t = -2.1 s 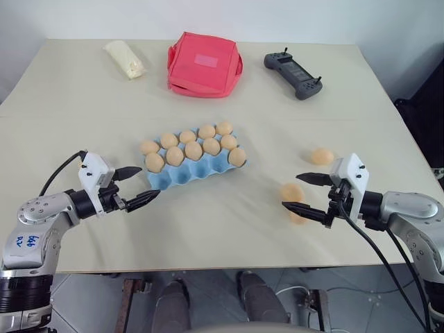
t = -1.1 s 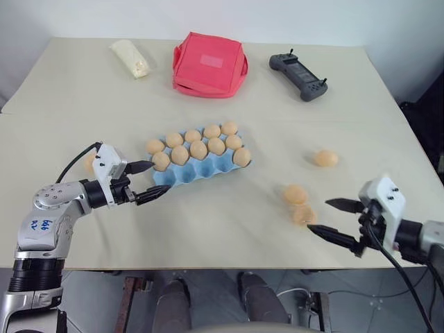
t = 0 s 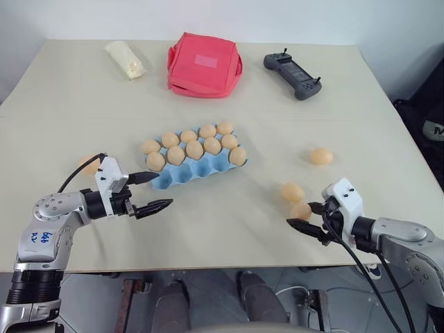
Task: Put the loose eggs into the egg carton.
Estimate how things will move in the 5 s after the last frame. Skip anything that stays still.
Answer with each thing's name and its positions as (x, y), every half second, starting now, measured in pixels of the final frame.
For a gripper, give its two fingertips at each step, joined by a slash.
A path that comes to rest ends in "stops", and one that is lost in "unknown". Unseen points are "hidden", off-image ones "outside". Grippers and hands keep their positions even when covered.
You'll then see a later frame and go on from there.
brown egg: (300, 212) (289, 188) (263, 154) (223, 145) (213, 152) (213, 162) (215, 162) (214, 161) (215, 162) (214, 163) (210, 162)
brown egg: (292, 192) (291, 192) (289, 191) (287, 193) (285, 193) (285, 193) (288, 192) (287, 191) (258, 179) (219, 163) (193, 159)
brown egg: (321, 157) hidden hidden (315, 154) hidden hidden (317, 156) (316, 155) (317, 156) (316, 156) (312, 153)
brown egg: (91, 164) (88, 166) (84, 168) (81, 169) (81, 170) (81, 170) (86, 167) (86, 166) (86, 167) (83, 168) (79, 170)
left gripper: (160, 174)/(173, 200) (157, 174)/(172, 200) (152, 173)/(169, 198) (145, 173)/(164, 198) (145, 172)/(165, 197) (148, 171)/(167, 195) (139, 173)/(158, 196) (135, 173)/(155, 195) (129, 175)/(151, 197) (124, 177)/(147, 199) (122, 177)/(146, 199)
right gripper: (305, 204)/(286, 220) (293, 180)/(278, 193) (267, 145)/(253, 160) (227, 137)/(214, 150) (236, 142)/(222, 160) (268, 150)/(253, 176) (309, 189)/(295, 213) (293, 175)/(278, 198) (259, 167)/(245, 187) (221, 153)/(208, 169) (197, 145)/(184, 163)

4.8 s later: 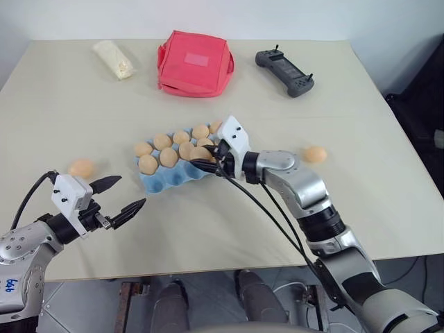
brown egg: (213, 163) (208, 162) (209, 163) (211, 163) (210, 163) (209, 162) (208, 162) (207, 162) (207, 162) hidden (199, 164)
brown egg: (201, 156) (187, 162) (190, 167) (193, 170) (192, 170) (191, 170) (190, 170) (190, 170) (189, 170) hidden (181, 172)
brown egg: (315, 155) (310, 152) (312, 153) (314, 154) (313, 153) (311, 153) (271, 150) (232, 147) (189, 156) (163, 160) (160, 173)
brown egg: (82, 169) (76, 172) (78, 171) (81, 169) (80, 170) (78, 171) (77, 171) (77, 171) (74, 173) (68, 176) (66, 177)
left gripper: (122, 177)/(146, 198) (122, 177)/(146, 198) (123, 173)/(147, 195) (123, 170)/(146, 193) (123, 169)/(146, 192) (122, 169)/(145, 191) (119, 170)/(143, 192) (116, 172)/(141, 193) (110, 173)/(137, 193) (107, 174)/(134, 195) (105, 172)/(133, 193)
right gripper: (202, 146)/(189, 161) (206, 145)/(192, 167) (275, 151)/(259, 173) (336, 161)/(315, 182) (336, 147)/(313, 160) (329, 135)/(306, 143) (277, 136)/(260, 147) (225, 137)/(213, 151) (179, 146)/(169, 164) (157, 149)/(145, 169) (173, 128)/(158, 156)

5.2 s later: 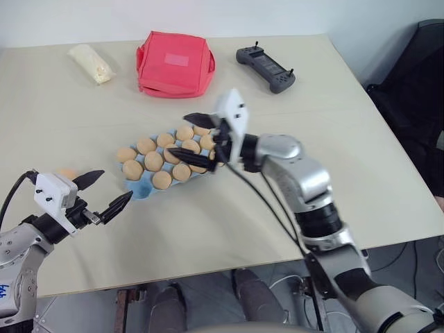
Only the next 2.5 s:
brown egg: (199, 164) (202, 163) (206, 162) (209, 162) stops
brown egg: (181, 172) (184, 172) (189, 170) (192, 170) stops
brown egg: (162, 180) (164, 179) (169, 177) (172, 177) stops
brown egg: (65, 178) (69, 177) (74, 173) (78, 168) (92, 163) (133, 171)
left gripper: (104, 171)/(133, 191) (61, 164)/(100, 176) (44, 168)/(83, 170) (61, 165)/(91, 163) (81, 162)/(104, 164) (126, 167)/(146, 175)
right gripper: (183, 117)/(166, 149) (247, 150)/(243, 182) (265, 159)/(263, 192) (267, 157)/(262, 189) (269, 155)/(263, 186) (271, 154)/(264, 185)

